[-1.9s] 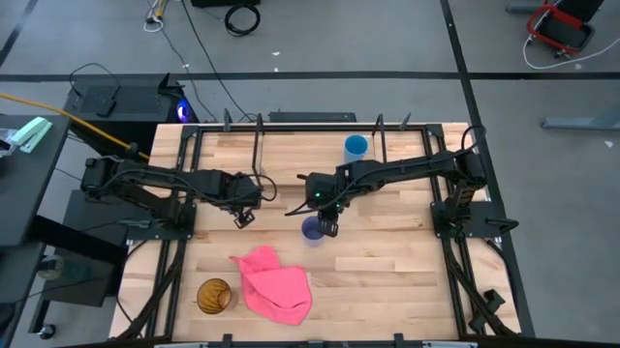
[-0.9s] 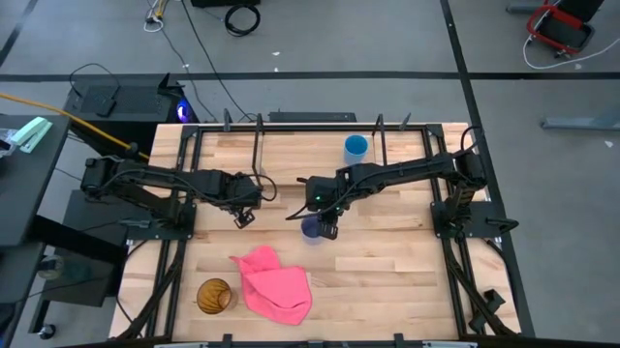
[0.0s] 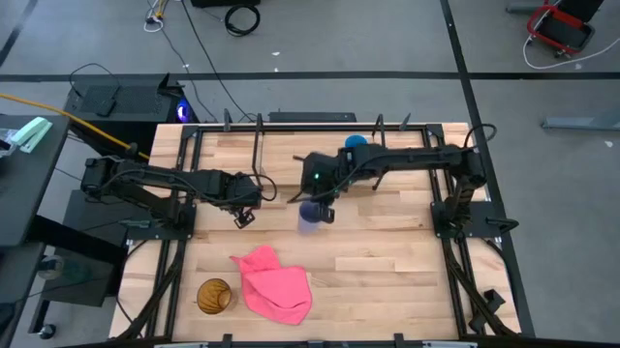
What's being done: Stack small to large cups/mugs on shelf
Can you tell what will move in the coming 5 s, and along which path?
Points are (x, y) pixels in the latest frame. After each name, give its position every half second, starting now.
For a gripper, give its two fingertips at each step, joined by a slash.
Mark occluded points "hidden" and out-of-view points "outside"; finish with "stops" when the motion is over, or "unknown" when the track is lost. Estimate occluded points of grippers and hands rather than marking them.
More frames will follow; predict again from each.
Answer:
purple plastic cup: (309, 217) (313, 151) (314, 140) (316, 145) (318, 148) stops
robot's left gripper: (238, 201)/(239, 201) (240, 200)/(240, 201) (243, 199)/(243, 199) (244, 198)/(245, 199) (244, 198)/(245, 198) (245, 198)/(245, 198) (245, 198)/(245, 198) (244, 198)/(245, 199) (242, 198)/(243, 198) (229, 202)/(229, 202) (216, 224)/(217, 225)
robot's right gripper: (312, 201)/(312, 200) (322, 137)/(322, 137) (321, 125)/(321, 125) (320, 133)/(320, 133) (323, 132)/(323, 132) (323, 136)/(323, 136) (322, 138)/(323, 136) (326, 131)/(328, 128) (344, 115)/(347, 112) (351, 156)/(353, 151) (364, 207)/(365, 202)

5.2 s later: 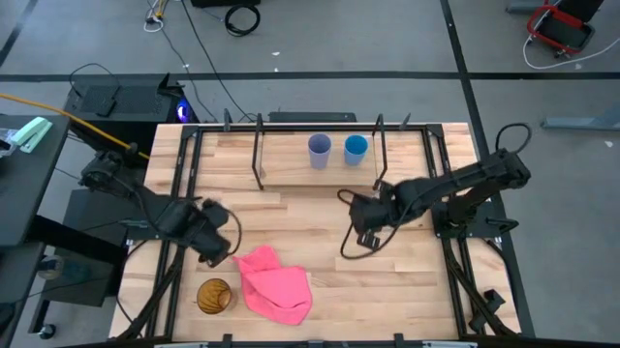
tall amber cup: (215, 296) (215, 296) (215, 296) (215, 296) (215, 296) (215, 296) (215, 294) (214, 291) (217, 292) (226, 284) (250, 241)
robot's left gripper: (209, 237)/(210, 238) (207, 264)/(208, 265) (211, 273)/(211, 274) (208, 283)/(209, 285) (205, 277)/(208, 280) (206, 278)/(209, 282) (208, 279)/(211, 284) (207, 276)/(210, 280) (209, 279)/(209, 280) (214, 271)/(214, 271) (241, 224)/(241, 224)
robot's right gripper: (363, 219)/(364, 214) (360, 232)/(361, 228) (353, 233)/(355, 228) stops

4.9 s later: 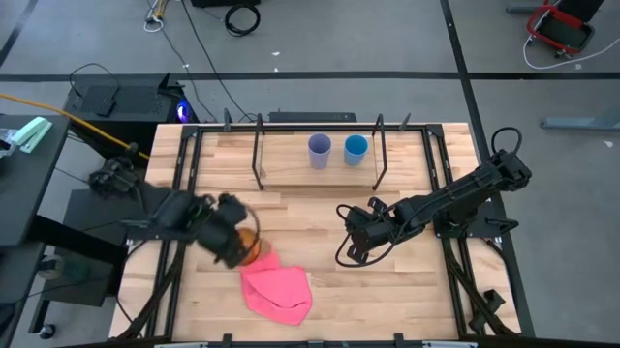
tall amber cup: (245, 246) (268, 219) (279, 218) (286, 218) stops
robot's left gripper: (237, 233)/(237, 233) (259, 207)/(259, 207) (271, 205)/(272, 205) (281, 203)/(281, 204) (285, 205)/(285, 205) (286, 205)/(287, 206) (286, 204)/(287, 207) (285, 203)/(287, 207) (283, 198)/(286, 204) (262, 187)/(266, 194) (249, 183)/(254, 189)
robot's right gripper: (350, 233)/(352, 229) (350, 233)/(352, 229) (350, 233)/(351, 229) (350, 233)/(351, 229) (350, 233)/(351, 229) (349, 233)/(351, 229) (349, 233)/(351, 229) (349, 233)/(351, 229) (349, 233)/(351, 229) (345, 229)/(347, 225) (326, 206)/(328, 202)

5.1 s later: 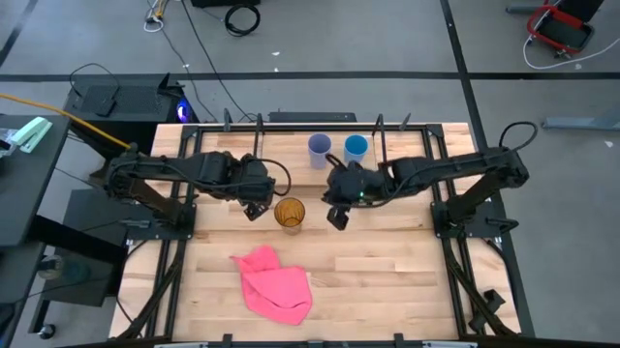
tall amber cup: (290, 216) (290, 216) (290, 216) (290, 216) (290, 216) (290, 216) (289, 217) (289, 221) (288, 223) (285, 224) (278, 222)
robot's left gripper: (248, 182)/(252, 188) (235, 189)/(238, 192) (239, 198)/(241, 200) (251, 202)/(253, 204) (272, 196)/(273, 199) (283, 199)/(285, 204) (281, 197)/(285, 203) (264, 201)/(268, 207) (264, 200)/(268, 205) (269, 208)/(273, 212) (269, 210)/(272, 214)
robot's right gripper: (322, 200)/(325, 196) (317, 187)/(319, 183) (305, 189)/(307, 186) (302, 196)/(304, 192) (320, 203)/(321, 199) (329, 216)/(331, 212) (330, 218)/(332, 214) (333, 236)/(334, 232) (323, 244)/(324, 240) (320, 251)/(320, 246) (314, 228)/(315, 224)

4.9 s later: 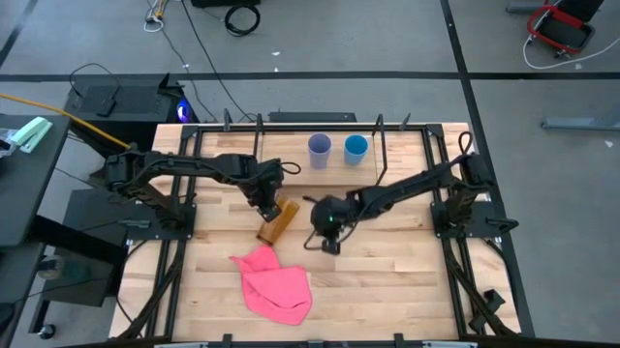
robot's left gripper: (269, 209)/(272, 213) (266, 213)/(269, 216) (270, 216)/(272, 220) (272, 220)/(274, 224) (273, 221)/(275, 224) (275, 223)/(277, 226) (277, 223)/(278, 226) (277, 223)/(278, 226) (276, 221)/(277, 223) (274, 217)/(275, 219) (263, 212)/(264, 214)
robot's right gripper: (317, 236)/(317, 232) (302, 204)/(302, 201) (301, 209)/(301, 206) (299, 209)/(299, 206) (298, 209)/(298, 205) (298, 210)/(298, 206) (297, 218)/(296, 214) (296, 219)/(296, 218) (295, 215)/(295, 215) (296, 213)/(296, 213) (298, 210)/(298, 210)

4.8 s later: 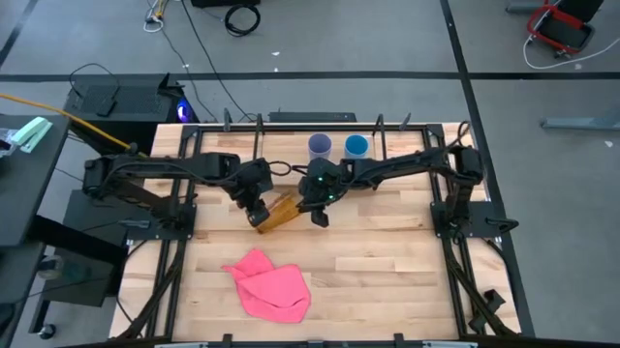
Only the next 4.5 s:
tall amber cup: (277, 213) (277, 211) (291, 207) (303, 204) (306, 204) (308, 205) (310, 204) (312, 202) stops
robot's left gripper: (264, 213)/(265, 214) (260, 213)/(261, 214) (258, 213)/(258, 214) (264, 211)/(265, 211) (269, 206)/(270, 207) (273, 204)/(273, 204) (276, 205)/(276, 206) (276, 205)/(276, 206) (276, 204)/(277, 206) (284, 195)/(286, 198)
robot's right gripper: (299, 211)/(299, 211) (297, 211)/(297, 211) (311, 206)/(311, 206) (319, 203)/(319, 203) (322, 201)/(322, 201) (316, 201)/(316, 201) (317, 205)/(317, 205) (316, 209)/(316, 208) (314, 211)/(314, 206) (330, 202)/(330, 196)

